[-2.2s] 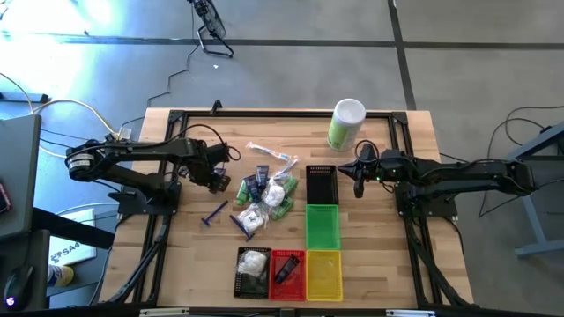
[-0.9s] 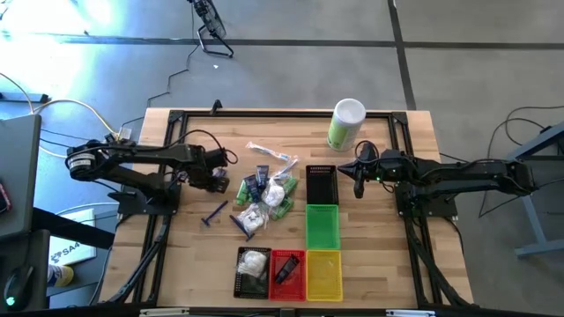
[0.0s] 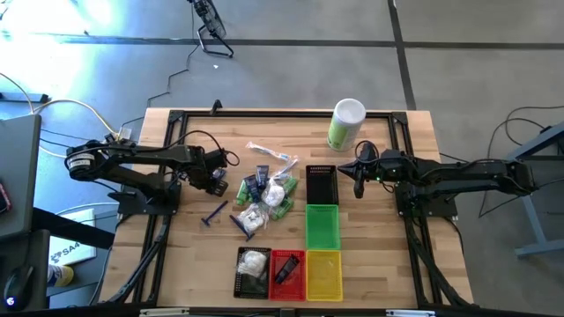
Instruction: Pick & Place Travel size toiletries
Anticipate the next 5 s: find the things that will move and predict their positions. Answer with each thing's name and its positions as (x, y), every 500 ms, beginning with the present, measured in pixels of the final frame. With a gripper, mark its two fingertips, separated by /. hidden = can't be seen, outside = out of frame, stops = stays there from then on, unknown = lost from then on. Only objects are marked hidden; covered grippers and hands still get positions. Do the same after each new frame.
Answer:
dark blue toiletry tube: (217, 177) (217, 177) (217, 177) (221, 175) (242, 157) (260, 137) (270, 144) (270, 144) (271, 145) (273, 147) (274, 148)
robot's left gripper: (207, 187)/(213, 190) (207, 187)/(214, 190) (207, 186)/(213, 189) (209, 185)/(214, 188) (236, 160)/(240, 165) (254, 141)/(258, 147) (264, 146)/(267, 153) (264, 146)/(267, 153) (264, 146)/(267, 153) (264, 146)/(267, 153) (272, 149)/(275, 156)
robot's right gripper: (337, 168)/(337, 168) (337, 168)/(337, 168) (337, 168)/(337, 168) (337, 168)/(337, 168) (337, 168)/(337, 168) (335, 159)/(335, 159) (322, 161)/(322, 161) (295, 155)/(295, 155) (282, 149)/(285, 146) (283, 141)/(288, 137) (282, 144)/(286, 140)

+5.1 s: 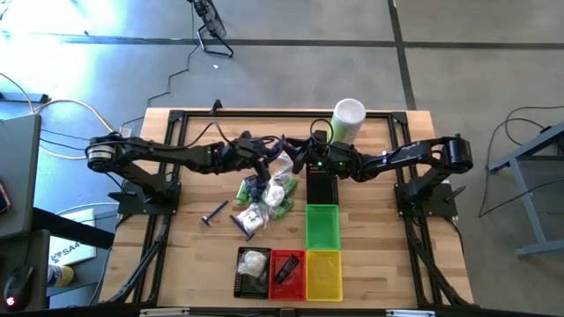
dark blue toiletry tube: (275, 149) (275, 149) (275, 149) (275, 149) (275, 149) (275, 150) (274, 150) (274, 150) (274, 150) (272, 185) (280, 240)
robot's left gripper: (272, 150)/(276, 157) (273, 150)/(276, 157) (273, 150)/(276, 157) (273, 150)/(276, 157) (273, 150)/(277, 157) (273, 150)/(277, 157) (273, 150)/(277, 157) (269, 148)/(274, 158) (255, 147)/(260, 157) (248, 149)/(253, 160) (244, 152)/(250, 162)
robot's right gripper: (282, 144)/(287, 140) (283, 145)/(287, 141) (284, 144)/(286, 143) (285, 143)/(285, 143) (285, 144)/(285, 144) (284, 145)/(284, 145) (284, 145)/(284, 145) (284, 145)/(284, 145) (284, 146)/(284, 146) (279, 182)/(279, 182) (288, 232)/(288, 231)

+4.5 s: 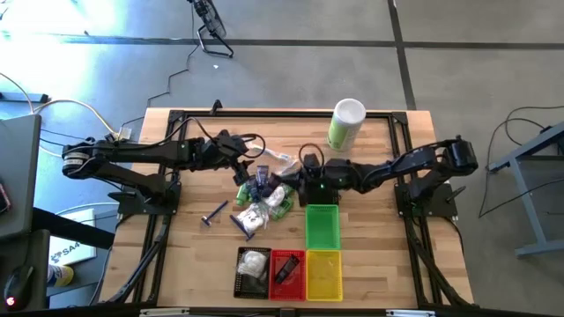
dark blue toiletry tube: (272, 185) (280, 240) (288, 254) (295, 269) (296, 271) (296, 275) stops
robot's right gripper: (279, 182)/(279, 182) (288, 232)/(288, 231) (301, 258)/(301, 258) (299, 260)/(299, 260) (301, 266)/(300, 261) (299, 273)/(296, 266) (288, 252)/(288, 249) (282, 220)/(282, 220) (284, 186)/(284, 186) (293, 178)/(293, 178) (298, 174)/(298, 174)

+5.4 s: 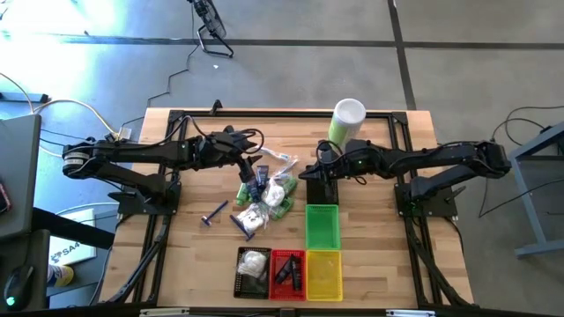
robot's left gripper: (257, 144)/(262, 155) (257, 144)/(262, 155) (255, 147)/(260, 157) (228, 174)/(234, 183) (216, 189)/(222, 198) (209, 202)/(216, 211) (210, 207)/(216, 216) (211, 210)/(216, 217) (212, 212)/(215, 215) stops

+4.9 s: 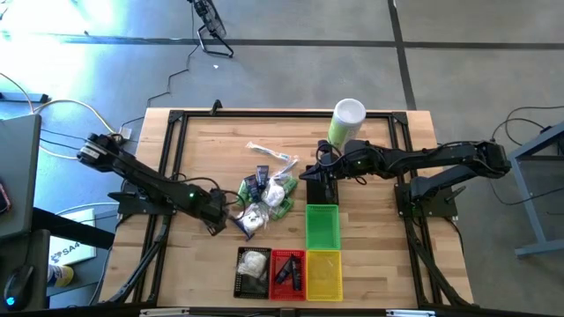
blue disposable razor: hidden hidden hidden (251, 163) (257, 157) (263, 153) (266, 153) (268, 157) (271, 160) (276, 160) (276, 160)
robot's left gripper: (213, 211)/(214, 213) (222, 203)/(223, 204) (237, 190)/(238, 192) (245, 168)/(247, 170) (259, 156)/(260, 158) (267, 149)/(267, 151) (269, 152)/(269, 155) (270, 155)/(270, 158) (277, 158)/(277, 160) stops
robot's right gripper: (300, 177)/(300, 177) (300, 171)/(300, 171) (302, 155)/(302, 155) (303, 150)/(303, 150) (301, 152)/(301, 152) (297, 155)/(297, 155) (287, 155)/(287, 152) (279, 161)/(280, 150) (278, 164)/(278, 154) (278, 164)/(278, 154) (277, 160)/(278, 150)

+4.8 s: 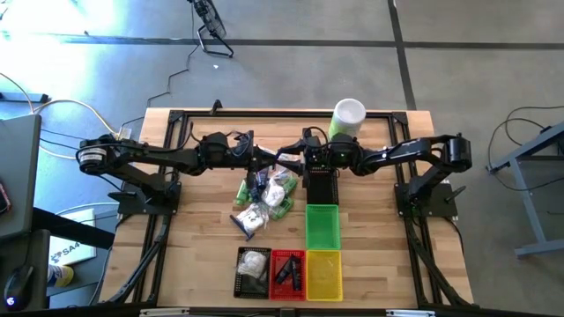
blue disposable razor: (276, 160) (276, 160) (276, 160) (277, 159) (277, 159) (278, 158) (293, 164) (308, 170) (323, 175) (321, 178) (319, 181)
robot's right gripper: (278, 162)/(278, 152) (275, 161)/(276, 151) (276, 159)/(276, 153) (276, 157)/(276, 155) (276, 157)/(276, 155) (278, 156)/(278, 154) (297, 155)/(298, 154) (316, 174)/(317, 173) (320, 183)/(321, 182) (316, 183)/(318, 181) (313, 183)/(317, 178)

